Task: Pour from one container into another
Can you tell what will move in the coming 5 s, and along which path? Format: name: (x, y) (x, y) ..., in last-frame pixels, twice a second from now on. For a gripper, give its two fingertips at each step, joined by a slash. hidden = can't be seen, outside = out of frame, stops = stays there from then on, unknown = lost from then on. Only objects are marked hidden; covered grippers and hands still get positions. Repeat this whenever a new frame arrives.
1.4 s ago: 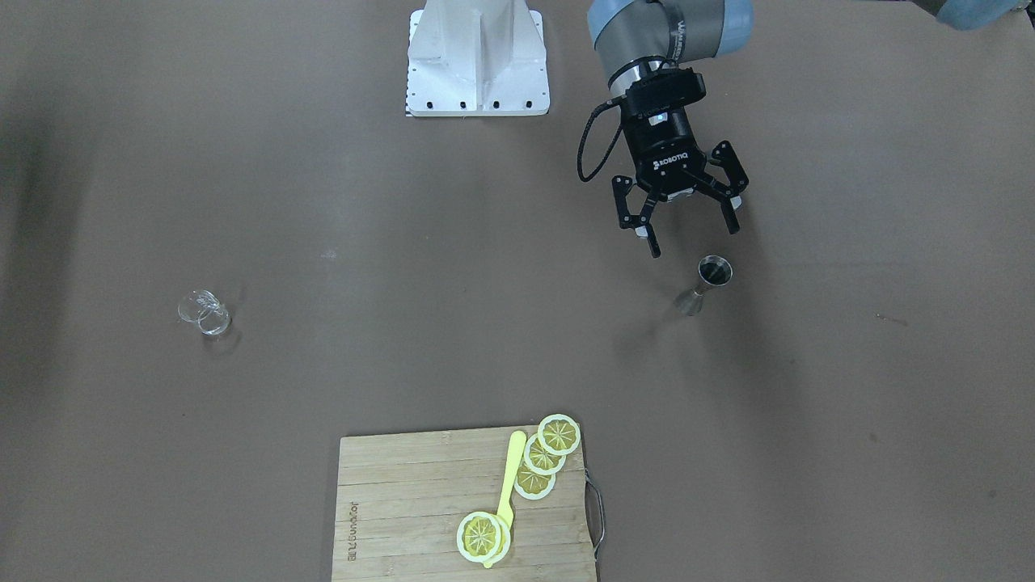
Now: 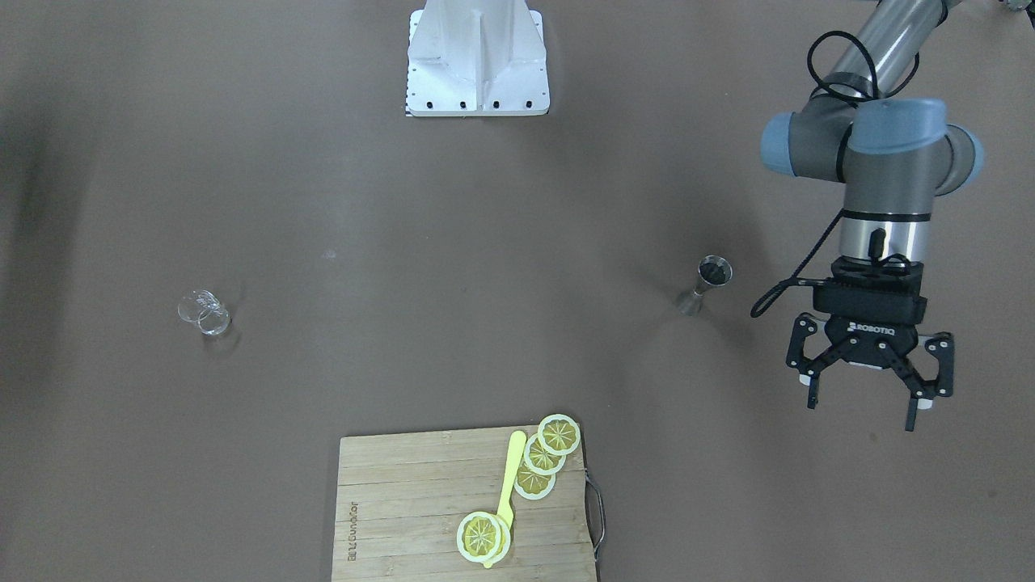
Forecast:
robot's left gripper: (902, 428)/(813, 408) (1026, 428)/(936, 398) outside/(981, 334) outside/(1006, 250) outside/(993, 232) outside/(1013, 221) outside/(1027, 200) outside outside stops

